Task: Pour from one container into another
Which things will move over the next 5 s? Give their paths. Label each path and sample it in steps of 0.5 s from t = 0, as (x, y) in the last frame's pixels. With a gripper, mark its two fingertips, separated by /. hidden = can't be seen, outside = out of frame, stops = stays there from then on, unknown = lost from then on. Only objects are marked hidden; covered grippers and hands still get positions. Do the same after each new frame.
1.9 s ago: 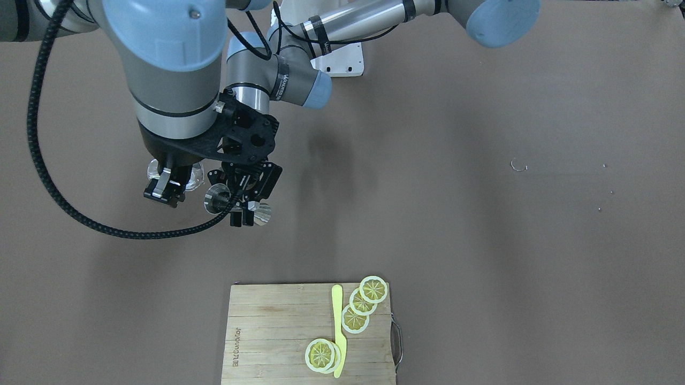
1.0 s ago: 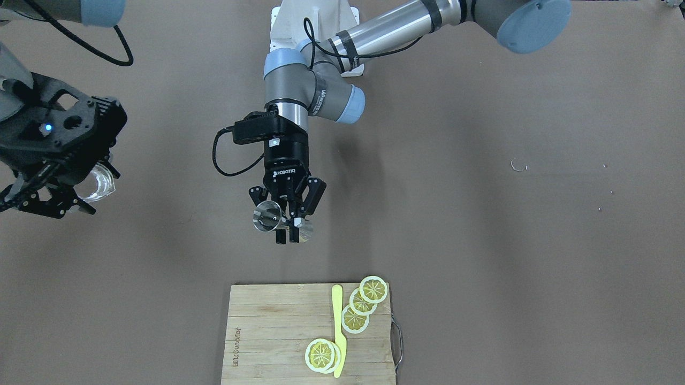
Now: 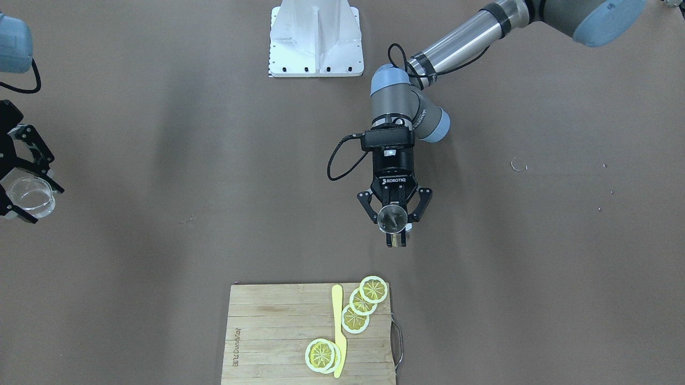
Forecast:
small clear glass cup: (29, 198) (22, 210) (14, 222) (9, 231) (6, 236) (13, 238) (29, 238) (44, 238) (63, 238) (74, 241) (82, 245)
steel double-cone jigger: (394, 225) (446, 194) (497, 163) (535, 141) (558, 129) (569, 130) (570, 140) (571, 150) (563, 161) (556, 168) (551, 174)
robot's left gripper: (400, 247)/(389, 247) (452, 216)/(441, 216) (501, 182)/(491, 182) (548, 157)/(538, 157) (567, 141)/(558, 141) (575, 142)/(566, 142) (579, 152)/(571, 152) (577, 167)/(568, 168) (570, 176)/(561, 177) (566, 184)/(553, 185) (564, 187)/(550, 189)
robot's right gripper: (62, 192)/(39, 217) (47, 200)/(23, 223) (37, 220)/(13, 241) (27, 229)/(4, 249) (21, 233)/outside (33, 233)/(10, 252) (52, 236)/(30, 254) (66, 237)/(45, 255) (84, 237)/(64, 255) (99, 237)/(80, 256) (106, 239)/(87, 257)

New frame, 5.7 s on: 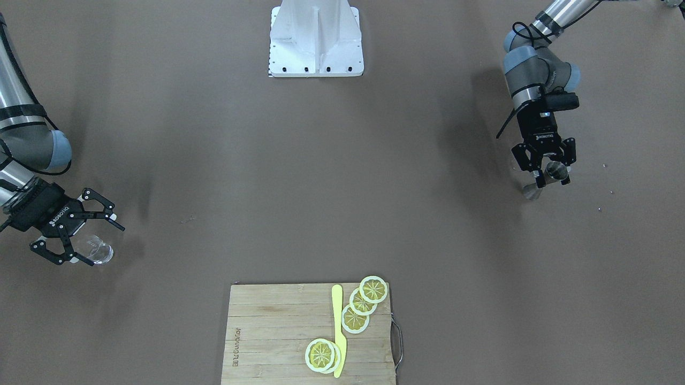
robot's left gripper: (566, 185)/(545, 188) (571, 179)/(535, 184) (576, 172)/(539, 176) (592, 152)/(553, 154) (590, 149)/(545, 148) (583, 178)/(530, 173) (577, 206)/(521, 198) (595, 203)/(540, 189) outside/(640, 179) outside outside
robot's right gripper: (123, 231)/(96, 261) (105, 232)/(74, 267) (56, 237)/(19, 276) outside outside outside outside outside outside outside outside

